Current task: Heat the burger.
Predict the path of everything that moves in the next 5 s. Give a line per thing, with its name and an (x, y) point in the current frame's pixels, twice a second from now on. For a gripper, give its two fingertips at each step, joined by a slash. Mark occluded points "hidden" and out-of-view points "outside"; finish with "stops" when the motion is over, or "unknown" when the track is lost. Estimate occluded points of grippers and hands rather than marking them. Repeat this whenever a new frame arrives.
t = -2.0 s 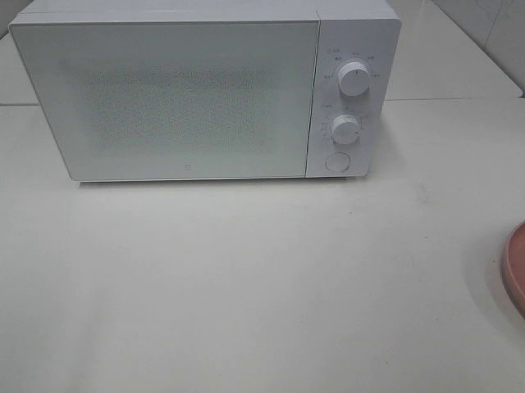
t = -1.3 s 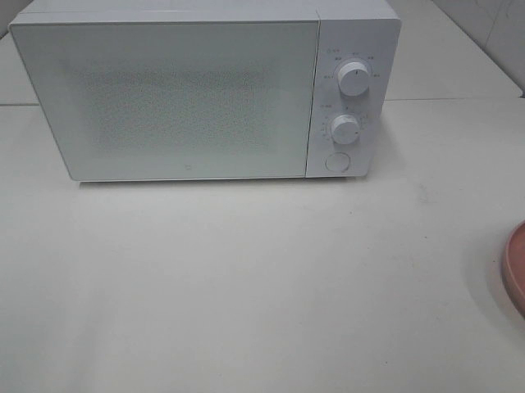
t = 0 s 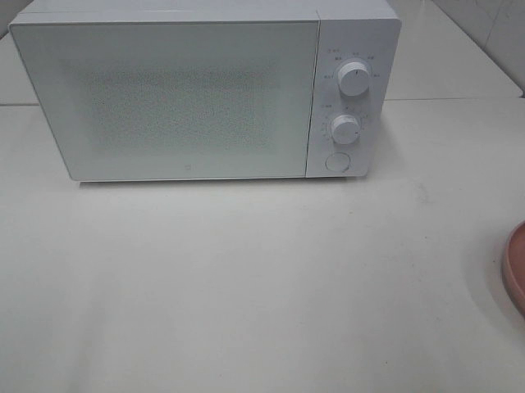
black robot gripper: outside (520, 128)/(523, 124) (487, 106)/(491, 99) (444, 125)/(450, 120) (378, 152)/(386, 148) (350, 169)/(358, 166) (354, 178)/(360, 178) (371, 182)/(374, 187) (372, 191)/(373, 198) (362, 198)/(363, 206) (341, 194)/(342, 201)

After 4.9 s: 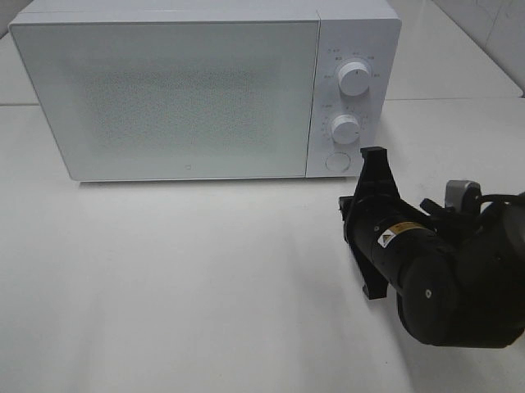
white microwave door: (176, 101) (176, 101) (176, 101) (176, 101) (176, 101) (170, 107) (139, 138) (107, 168) (82, 189) (67, 195) (51, 201)
black robot gripper: (342, 199)/(343, 206) (337, 173)/(339, 179) (340, 162)/(340, 169) (338, 161)/(339, 167) (337, 160)/(338, 166) (336, 160)/(337, 165) (336, 160)/(336, 165) (335, 160)/(336, 165) (335, 165)/(336, 170) (336, 177)/(338, 183) (336, 190)/(340, 196)

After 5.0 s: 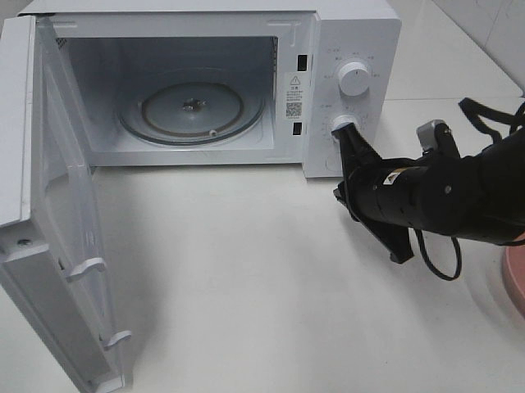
black robot gripper: (336, 190)/(340, 196) (366, 218)/(371, 216) (425, 236)/(443, 229) (456, 255)/(496, 235) (472, 268)/(519, 243) (478, 279)/(521, 252) (484, 290)/(523, 260) (489, 300)/(523, 270) (506, 299)/(523, 282) (513, 298)/(523, 287) (517, 300)/(523, 292)

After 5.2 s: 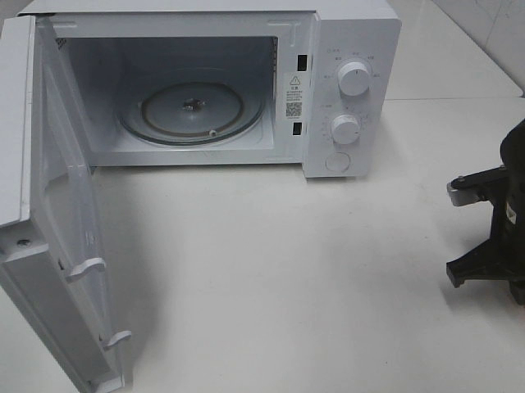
pink plate: hidden hidden hidden hidden hidden (507, 277) (484, 280) (452, 285) (418, 290) (359, 287) (326, 274)
burger: hidden hidden hidden hidden hidden hidden hidden (448, 243) (404, 242) (336, 238) (304, 223)
black robot gripper: (519, 302)/(523, 294) (520, 292)/(523, 286) (519, 293)/(523, 287) (519, 295)/(523, 288) (511, 297)/(516, 290) (499, 302)/(503, 294) (489, 290)/(493, 277) (471, 284)/(475, 268) (443, 293)/(445, 278) (386, 287)/(386, 272) (362, 274)/(362, 260)

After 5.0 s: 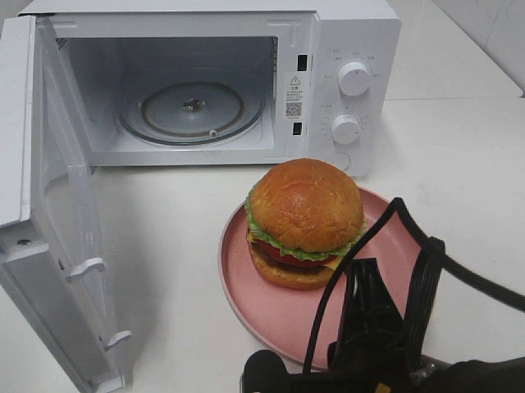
pink plate: (326, 274) (301, 256) (286, 239) (283, 226) (272, 215) (263, 213) (242, 189) (220, 166) (201, 144) (192, 128) (182, 117)
burger: (304, 223) (277, 210) (259, 203) (255, 193) (244, 182) (235, 183) (217, 161) (198, 138) (182, 116) (176, 100) (167, 90)
black robot gripper: (362, 274)/(362, 260) (339, 248)/(338, 234) (325, 225)/(323, 211) (323, 200)/(322, 186) (317, 179)/(315, 166) (313, 176)/(312, 163) (287, 154)/(286, 141) (262, 132)/(261, 120) (238, 110)/(238, 99) (225, 94)/(224, 83) (210, 84)/(210, 74)

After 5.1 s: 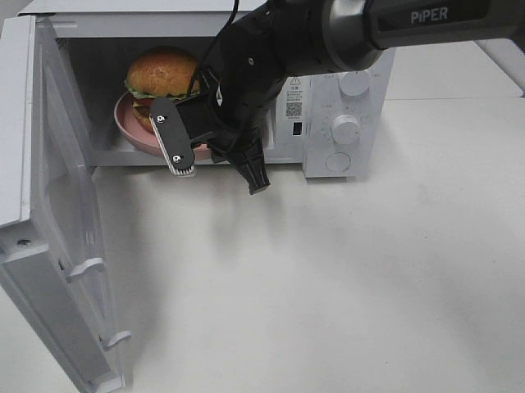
pink plate: (180, 115) (182, 111) (183, 107) stops
burger: (166, 88) (167, 84) (167, 80) stops
black robot gripper: (208, 83)/(207, 72) (209, 81)/(208, 71) (210, 80)/(209, 70) (211, 79)/(210, 68) (212, 83)/(211, 66) (215, 112)/(219, 63) (220, 147)/(229, 61) (233, 174)/(249, 73) (258, 190)/(284, 107) (284, 206)/(319, 142) (315, 216)/(330, 195)

